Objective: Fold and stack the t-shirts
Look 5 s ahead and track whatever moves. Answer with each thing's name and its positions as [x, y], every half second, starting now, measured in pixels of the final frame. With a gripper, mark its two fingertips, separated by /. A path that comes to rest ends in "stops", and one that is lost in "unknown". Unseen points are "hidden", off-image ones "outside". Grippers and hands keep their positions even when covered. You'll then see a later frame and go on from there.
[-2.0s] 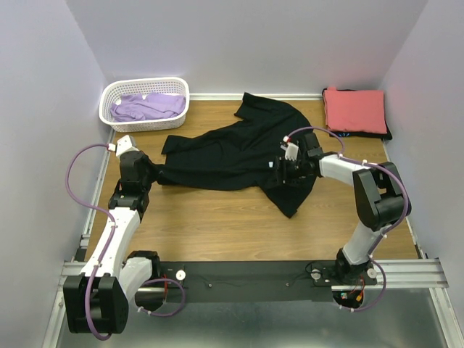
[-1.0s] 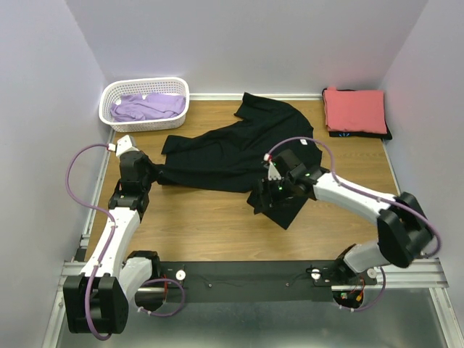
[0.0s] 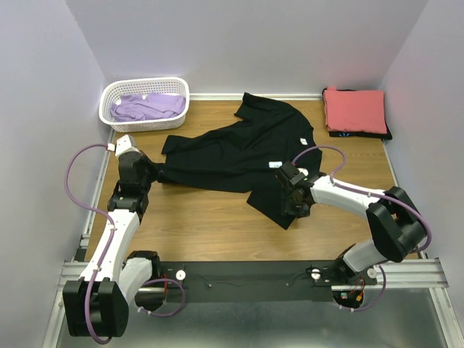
black t-shirt: [251, 159] [251, 159] [245, 145] [232, 110] [277, 150] [257, 190] [250, 191] [249, 184] [249, 184] [249, 188] [249, 190]
robot's left gripper: [154, 163]/[154, 163] [154, 163]/[154, 163] [146, 144]/[146, 144] [93, 75]/[93, 75] [85, 93]/[85, 93] [152, 119]/[152, 119] [166, 142]/[166, 142] [165, 134]/[165, 134] [163, 130]/[163, 130] [162, 140]/[162, 140] [164, 155]/[164, 155]
robot's right gripper: [286, 216]/[298, 217] [290, 216]/[290, 216] [308, 157]/[308, 157] [386, 56]/[386, 56] outside [332, 91]/[332, 91] [309, 122]/[309, 122] [306, 117]/[306, 117] [312, 123]/[312, 123] [315, 140]/[315, 140] [312, 158]/[312, 158]

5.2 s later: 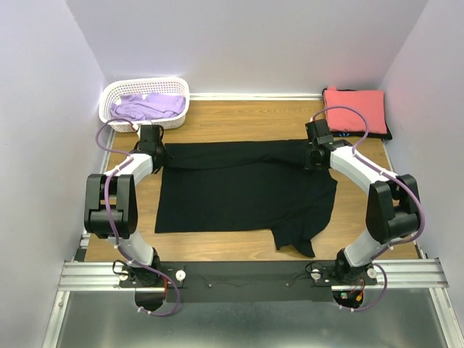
robot's left gripper: [165, 160]/[165, 160] [165, 164]/[165, 164] [165, 165]/[165, 165] [163, 160]/[163, 160] [161, 152]/[161, 152] [160, 156]/[160, 156] [152, 160]/[165, 153] [158, 141]/[170, 136] [163, 150]/[175, 145] stops
robot's right gripper: [312, 166]/[312, 166] [313, 162]/[313, 162] [313, 158]/[313, 158] [314, 157]/[314, 157] [314, 155]/[314, 155] [313, 159]/[313, 159] [304, 167]/[316, 168] [326, 138]/[332, 143] [316, 138]/[320, 143] [314, 135]/[318, 139] [321, 142]/[321, 142]

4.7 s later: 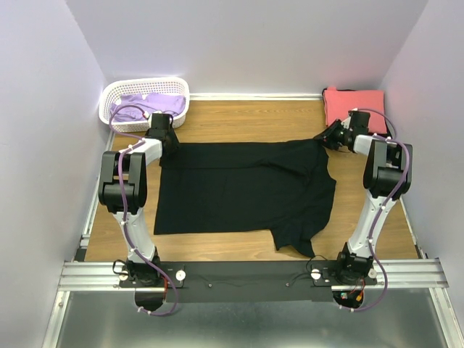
robot's left gripper: [164, 152]/[175, 148] [166, 151]/[175, 147] [164, 152]/[177, 147] [166, 161]/[174, 157] [165, 162]/[173, 158] [155, 149]/[173, 140] [149, 165]/[172, 157] stops
robot's right gripper: [314, 138]/[316, 141] [324, 141]/[324, 141] [327, 136]/[330, 139] [317, 141]/[320, 144] [323, 157]/[325, 159] [309, 144]/[314, 146] [281, 173]/[286, 171] [282, 167]/[287, 164] [281, 169]/[286, 166] [272, 172]/[276, 168] [275, 169]/[280, 166]

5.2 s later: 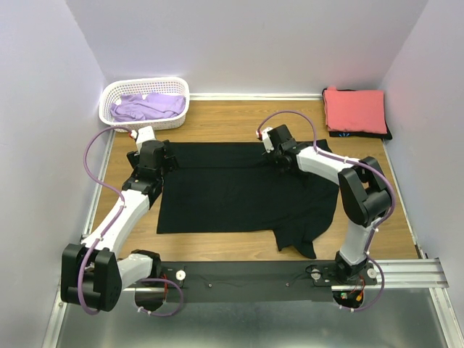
robot's left gripper: [148, 166]/[170, 158] [148, 165]/[170, 159] [148, 166]/[170, 159] [149, 166]/[171, 160] [154, 166]/[177, 161] [221, 161]/[241, 160] [257, 166]/[274, 167] [268, 170]/[278, 171] [273, 170]/[275, 171] [272, 169]/[273, 169] [269, 169]/[270, 169]
robot's right gripper: [276, 169]/[281, 165] [278, 170]/[281, 168] [280, 167]/[280, 167] [275, 168]/[275, 168] [264, 172]/[271, 169] [302, 167]/[313, 169] [307, 177]/[316, 181] [308, 177]/[315, 181] [304, 180]/[310, 184] [304, 180]/[304, 180] [309, 185]/[309, 185]

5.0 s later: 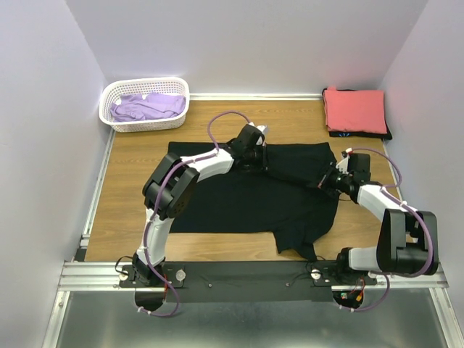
black t-shirt: [252, 192] [252, 192] [252, 192] [254, 187] [256, 181] stops
robot's left gripper: [269, 170]/[270, 170] [260, 177]/[271, 178] [209, 141]/[223, 137] [192, 151]/[203, 146] [187, 143]/[198, 138] [181, 145]/[198, 139] [164, 179]/[181, 172] [165, 187]/[182, 180] [166, 187]/[183, 180] [164, 182]/[182, 176] [165, 180]/[182, 174]
robot's right gripper: [309, 185]/[309, 185] [306, 190]/[310, 194] [317, 156]/[323, 161] [317, 152]/[322, 158] [317, 140]/[321, 145] [317, 138]/[327, 145] [280, 154]/[285, 156] [271, 161]/[275, 163] [267, 157]/[273, 159] [265, 166]/[272, 167] [265, 165]/[269, 165]

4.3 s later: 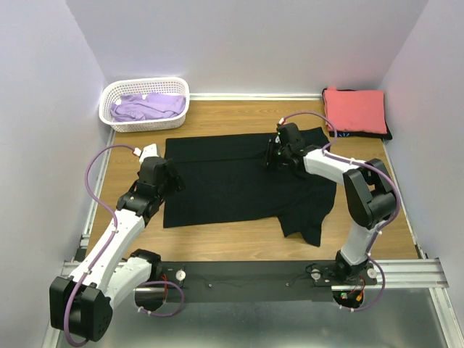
black t-shirt: [254, 181] [254, 181] [254, 181] [254, 181] [253, 181] [252, 181] [252, 177] [251, 172] stops
robot's left gripper: [165, 185]/[182, 179] [165, 181]/[182, 175] [165, 180]/[182, 174] [165, 179]/[182, 173] [167, 183]/[185, 177] [171, 189]/[187, 184] [177, 179]/[192, 175] [171, 176]/[186, 170] [157, 204]/[172, 196] [158, 209]/[169, 203] [163, 207]/[166, 206]
robot's right gripper: [262, 163]/[269, 164] [265, 165]/[272, 166] [266, 165]/[266, 165] [264, 165]/[264, 165] [258, 167]/[268, 168] [288, 168]/[300, 170] [293, 170]/[304, 172] [294, 159]/[305, 161] [297, 165]/[314, 168] stops

